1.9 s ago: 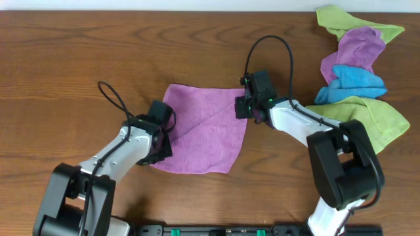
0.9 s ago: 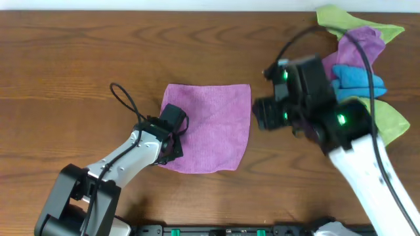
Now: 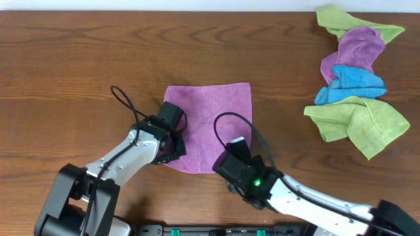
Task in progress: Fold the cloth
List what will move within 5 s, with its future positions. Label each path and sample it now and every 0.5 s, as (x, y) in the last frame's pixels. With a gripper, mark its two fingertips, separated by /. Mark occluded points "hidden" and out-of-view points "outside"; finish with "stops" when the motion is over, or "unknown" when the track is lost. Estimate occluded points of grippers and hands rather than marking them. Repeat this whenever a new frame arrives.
purple cloth: (207, 128) (208, 127) (209, 119) (209, 119) (209, 120) (208, 121) (208, 121) (208, 121) (206, 122) stops
robot's left gripper: (174, 154)/(175, 154) (175, 155)/(175, 154) (175, 155)/(175, 155) (175, 155)/(175, 155) (175, 155)/(175, 155) (160, 149)/(160, 149) (166, 151)/(167, 151) (170, 157)/(170, 157) (168, 160)/(168, 160) (156, 153)/(162, 153) (148, 157)/(163, 153)
robot's right gripper: (230, 172)/(251, 164) (230, 162)/(252, 156) (254, 148)/(277, 148) (261, 130)/(286, 130) (247, 141)/(274, 138) (237, 149)/(265, 144) (241, 144)/(270, 141) (240, 137)/(270, 136) (239, 137)/(270, 136) (239, 142)/(265, 141) (237, 158)/(257, 159)

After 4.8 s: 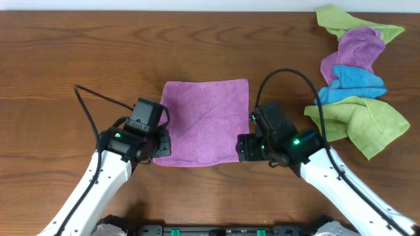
purple cloth: (203, 123) (203, 123) (203, 123) (203, 126) (203, 129) (205, 128) (205, 120) (205, 112) stops
robot's left gripper: (151, 146)/(166, 144) (149, 166)/(164, 160) (153, 167)/(168, 162) (156, 161)/(167, 157) (158, 163)/(158, 163) (155, 152)/(156, 151) (158, 128)/(158, 128) (163, 99)/(163, 99) (160, 111)/(161, 111) (153, 109)/(165, 105) (164, 95)/(165, 95)
robot's right gripper: (237, 149)/(259, 148) (239, 161)/(257, 164) (232, 156)/(248, 159) (233, 156)/(246, 159) (242, 163)/(242, 163) (248, 154)/(248, 154) (247, 136)/(247, 136) (246, 106)/(246, 106) (245, 110)/(245, 110) (240, 109)/(249, 112) (245, 99)/(245, 99)

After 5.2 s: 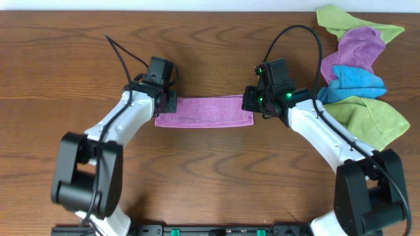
purple cloth: (205, 111) (205, 111) (205, 112) (206, 115) (221, 114) (240, 112) (224, 111) (212, 111) (205, 112) stops
robot's left gripper: (162, 104)/(163, 104) (163, 111)/(164, 111) (163, 111)/(164, 111) (165, 113)/(165, 113) (152, 95)/(153, 95) (143, 104)/(144, 104) (145, 104)/(146, 104) (146, 104)/(146, 104) (146, 103)/(147, 103) (145, 102)/(150, 101) (157, 119)/(185, 116)
robot's right gripper: (247, 100)/(247, 100) (249, 94)/(272, 102) (240, 105)/(257, 115) (238, 117)/(238, 117) (283, 110)/(283, 110) (246, 108)/(246, 108) (237, 97)/(237, 97) (223, 107)/(223, 107) (197, 115)/(206, 110) (202, 111)/(205, 109) (232, 93)/(232, 93)

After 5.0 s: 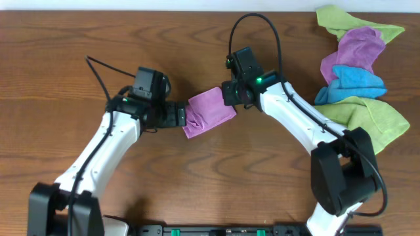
purple cloth: (208, 113) (208, 113) (207, 113) (207, 114) (206, 116) (200, 113) (180, 95) (103, 64) (90, 47) (92, 45) (89, 56)
robot's left gripper: (157, 119)/(185, 116) (172, 128)/(196, 123) (181, 127)/(203, 120) (184, 130)/(205, 123) (179, 132)/(197, 125) (190, 131)/(202, 125) (182, 120)/(182, 120) (96, 58)/(96, 58) (95, 51)/(96, 51) (96, 51)/(96, 51) (89, 67)/(90, 56)
robot's right gripper: (232, 93)/(232, 93) (237, 95)/(237, 95) (223, 101)/(223, 101) (221, 101)/(221, 101) (222, 102)/(222, 102) (218, 105)/(218, 105) (244, 101)/(244, 101) (257, 84)/(257, 84) (254, 93)/(254, 93) (246, 97)/(246, 97) (246, 97)/(246, 97)

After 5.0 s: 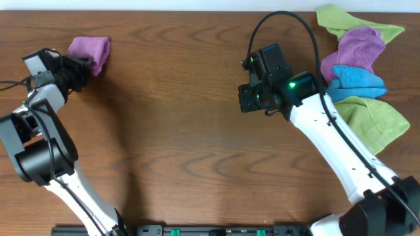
robot's left gripper: (89, 67)/(90, 56) (99, 90)/(101, 66) (69, 92)/(86, 68) (91, 130)/(129, 127) (97, 175)/(135, 171) (99, 180)/(136, 176) (97, 158)/(137, 166) (121, 147)/(153, 158) (125, 147)/(156, 157) (118, 148)/(151, 154) (118, 148)/(151, 154)
robot's right gripper: (246, 97)/(246, 97) (246, 97)/(246, 97) (251, 98)/(251, 98) (300, 137)/(300, 137) (290, 174)/(327, 167) stops

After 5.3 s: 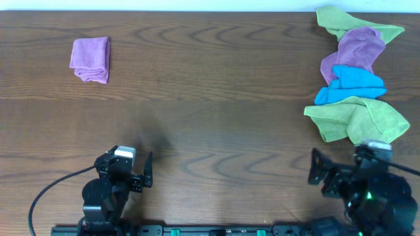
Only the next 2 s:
robot's right gripper: (314, 149)/(354, 156) (310, 154)/(344, 163) (300, 161)/(333, 169) stops

